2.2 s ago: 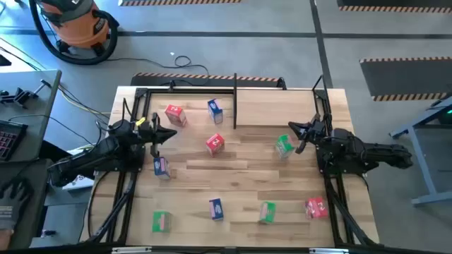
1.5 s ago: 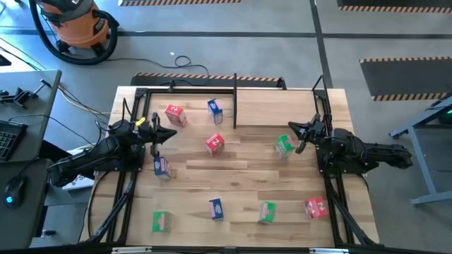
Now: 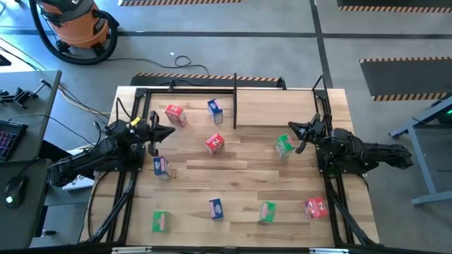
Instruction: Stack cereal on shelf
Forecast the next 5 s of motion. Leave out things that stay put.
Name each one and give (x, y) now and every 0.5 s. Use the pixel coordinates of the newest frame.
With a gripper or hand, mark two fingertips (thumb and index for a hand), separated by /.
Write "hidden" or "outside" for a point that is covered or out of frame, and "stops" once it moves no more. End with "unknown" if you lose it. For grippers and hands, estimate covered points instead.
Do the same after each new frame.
green cereal box: (285, 147) (285, 147) (285, 147) (285, 147) (285, 147) (285, 147) (285, 147) (285, 147) (283, 146) (278, 137) (254, 99)
robot's left gripper: (175, 130)/(175, 130) (174, 129)/(174, 129) (175, 126)/(175, 126) (183, 132)/(183, 132) (188, 138)/(188, 138) (191, 139)/(191, 139) (191, 131)/(191, 131) (191, 125)/(191, 125) stops
robot's right gripper: (288, 123)/(288, 123) (288, 125)/(288, 125) (289, 122)/(289, 122) (291, 122)/(291, 121) (286, 124)/(289, 118) (282, 134)/(290, 129) (281, 143)/(293, 137) (280, 146)/(292, 140) (280, 145)/(288, 142) (274, 140)/(281, 136) (259, 99)/(261, 92)

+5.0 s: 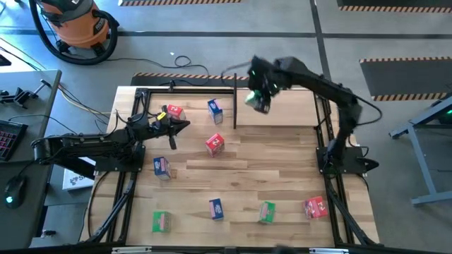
green cereal box: (254, 99) (248, 87) stops
gloved hand on the right: outside (272, 241)/(280, 229) (264, 236)/(275, 224) (263, 236)/(274, 223) (263, 236)/(272, 222) outside outside outside outside outside outside
robot's left gripper: (190, 123)/(190, 123) (190, 124)/(190, 124) (190, 124)/(190, 124) (190, 124)/(190, 124) (190, 124)/(190, 124) (190, 124)/(190, 124) (190, 125)/(190, 125) (190, 124)/(190, 124) (191, 125)/(191, 125) (191, 128)/(191, 128) (199, 142)/(199, 142)
robot's right gripper: (259, 99)/(261, 92) (254, 89)/(255, 82) (252, 90)/(252, 83) (249, 91)/(250, 82) (247, 87)/(247, 77) (251, 98)/(252, 96) (250, 104)/(250, 104) (250, 96)/(250, 96) (248, 104)/(248, 104) (246, 141)/(246, 141) (222, 152)/(222, 152)

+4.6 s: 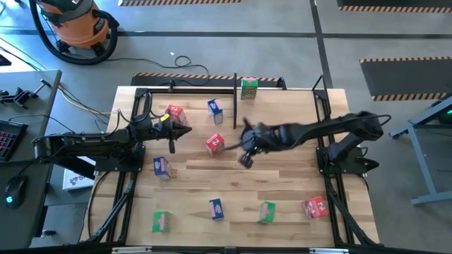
red cereal box: (215, 145) (215, 145) (215, 145) (215, 145) (216, 144) (217, 144) (218, 144) (223, 144) (226, 144) stops
robot's left gripper: (192, 130)/(192, 130) (202, 139)/(202, 140) (210, 138)/(211, 143) (211, 140)/(215, 150) (208, 135)/(213, 145) (209, 137)/(214, 147) (213, 140)/(217, 150) (219, 140)/(220, 147) (224, 140)/(224, 147) stops
robot's right gripper: (238, 146)/(238, 146) (226, 150)/(226, 150) (237, 146)/(237, 146) (240, 151)/(240, 151) (241, 152)/(241, 152) (241, 153)/(241, 153) (241, 150)/(241, 150) (239, 150)/(238, 142) (233, 148)/(232, 136) stops

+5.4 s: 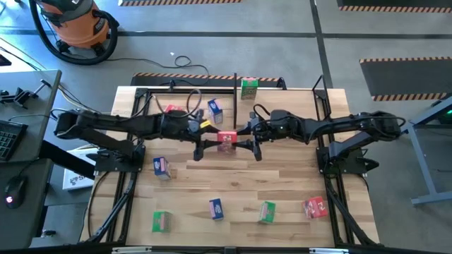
red cereal box: (227, 142) (240, 125) (266, 99) (266, 97) (268, 97) (273, 97) (273, 97) (272, 97) (271, 95) stops
robot's left gripper: (221, 133)/(221, 142) (208, 133)/(208, 142) (203, 134)/(203, 142) (203, 134)/(203, 142) (203, 134)/(203, 142) (203, 134)/(203, 141) (203, 132)/(204, 137) (202, 125)/(202, 125) stops
robot's right gripper: (233, 143)/(233, 135) (248, 124)/(249, 116) (269, 101)/(271, 93) (269, 97)/(271, 91) (270, 97)/(272, 90) (277, 88)/(281, 79) (283, 114)/(284, 112) (276, 109)/(276, 109) (273, 105)/(273, 105) (269, 105)/(270, 105) (268, 102)/(268, 102)

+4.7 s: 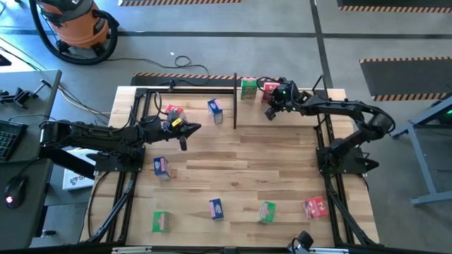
robot's left gripper: (201, 126)/(201, 126) (201, 126)/(201, 126) (201, 127)/(201, 127) (201, 130)/(201, 130) (187, 144)/(187, 145) (160, 164)/(166, 166) (154, 164)/(167, 164) (151, 164)/(165, 163) (154, 166)/(168, 165) (153, 168)/(167, 167) (153, 171)/(167, 170)
robot's right gripper: (268, 103)/(268, 102) (269, 101)/(269, 101) (267, 99)/(267, 99) (261, 100)/(261, 100) (257, 111)/(257, 111) (256, 118)/(256, 118) (255, 122)/(255, 122) stops

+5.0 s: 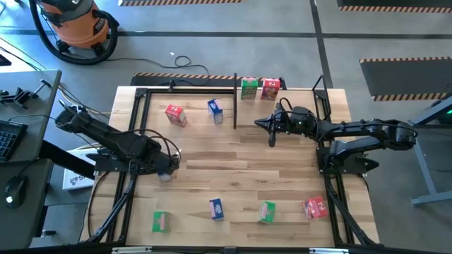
blue cereal box: (164, 171) (160, 169) (159, 169) (160, 167) (169, 164) (202, 154) (220, 149) (222, 153) (222, 154) (223, 151) (226, 146)
robot's left gripper: (153, 171)/(167, 170) (154, 170)/(168, 168) (149, 170)/(163, 168) (148, 169)/(161, 169) (149, 169)/(158, 170) (188, 154)/(192, 161) (209, 146)/(208, 155) (210, 146)/(208, 155) (210, 147)/(208, 157) (210, 146)/(209, 156) (212, 145)/(210, 154)
robot's right gripper: (254, 122)/(254, 122) (254, 122)/(254, 122) (254, 122)/(254, 122) (254, 122)/(254, 122) (254, 123)/(254, 123) (253, 143)/(251, 135) (237, 149)/(233, 136) (222, 151)/(219, 139) (223, 154)/(220, 143) (222, 159)/(219, 148) (220, 156)/(218, 147)

